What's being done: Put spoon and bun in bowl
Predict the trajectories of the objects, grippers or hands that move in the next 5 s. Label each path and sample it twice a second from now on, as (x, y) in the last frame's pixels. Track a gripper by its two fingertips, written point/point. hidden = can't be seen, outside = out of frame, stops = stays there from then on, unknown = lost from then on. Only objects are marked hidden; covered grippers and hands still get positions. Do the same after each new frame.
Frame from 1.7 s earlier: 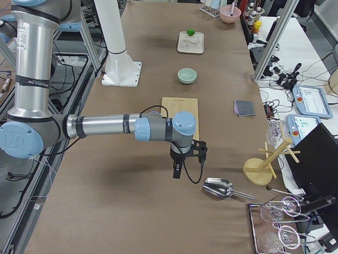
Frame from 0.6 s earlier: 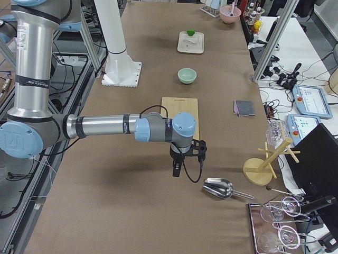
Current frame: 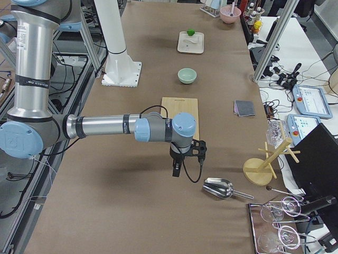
robot's left gripper: outside outside outside outside outside outside (195, 3)/(194, 8) (201, 17)/(199, 21) (200, 28)/(197, 32) (195, 35)/(192, 40) (191, 37)/(189, 41)
robot's right gripper: (177, 156)/(176, 174) (178, 154)/(176, 172) (178, 154)/(177, 171) (179, 153)/(177, 171) (179, 153)/(178, 171) (179, 153)/(178, 170) (179, 153)/(178, 171) (181, 150)/(180, 167) (189, 139)/(191, 156) (187, 140)/(190, 157) (186, 141)/(189, 157)

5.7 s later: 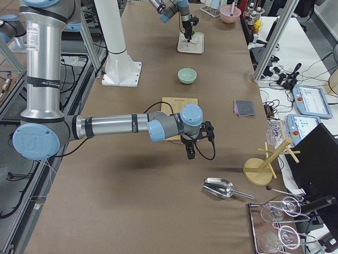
white spoon: (192, 42) (194, 40) (197, 39) (200, 38) (198, 42) (196, 48) (194, 53) hidden hidden hidden hidden
white bun: hidden hidden hidden (183, 116) (186, 112) (189, 107) (192, 102) (192, 97) (192, 91) (191, 86) (190, 79)
robot's left gripper: (189, 40)/(187, 42) (187, 40)/(187, 40) (189, 37)/(189, 37) (195, 40)/(195, 41) (196, 44)/(196, 45) (196, 45)/(196, 46) (193, 52)/(193, 53) (182, 64)/(182, 65) (183, 69)/(183, 70) (184, 71)/(183, 72) (189, 62)/(187, 67)
robot's right gripper: (186, 140)/(190, 156) (187, 138)/(190, 154) (191, 123)/(195, 138) (189, 111)/(191, 123) (183, 110)/(185, 121) (183, 114)/(184, 119) (189, 105)/(190, 109) (193, 94)/(194, 96) (192, 89)/(192, 91) (190, 85)/(190, 87) (188, 75)/(188, 78)

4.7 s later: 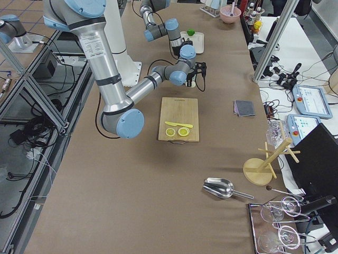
white bun: (191, 84) (190, 76) (189, 69) (190, 69) (190, 73) hidden hidden hidden hidden (187, 78) (187, 78)
robot's left gripper: (185, 69)/(184, 72) (192, 56)/(189, 62) (198, 38)/(194, 43) (200, 30)/(196, 36) (202, 26)/(198, 32) (202, 25)/(199, 31) (203, 18)/(199, 24) outside/(197, 4) outside outside outside
robot's right gripper: (189, 81)/(189, 84) (187, 73)/(187, 75) (189, 69)/(189, 71) (190, 64)/(190, 70) (189, 62)/(189, 72) (188, 67)/(189, 76) (194, 90)/(196, 99) (196, 125)/(198, 136) (188, 155)/(191, 173) (180, 172)/(181, 192) (177, 174)/(178, 194)

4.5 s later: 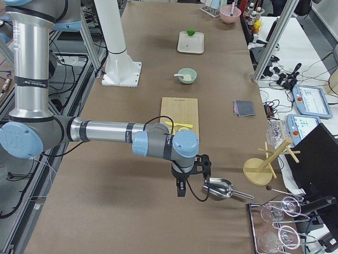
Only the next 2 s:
robot's right gripper: (179, 172)/(180, 192) (177, 174)/(178, 194) (180, 169)/(179, 189) (181, 165)/(180, 185) (181, 164)/(180, 184)

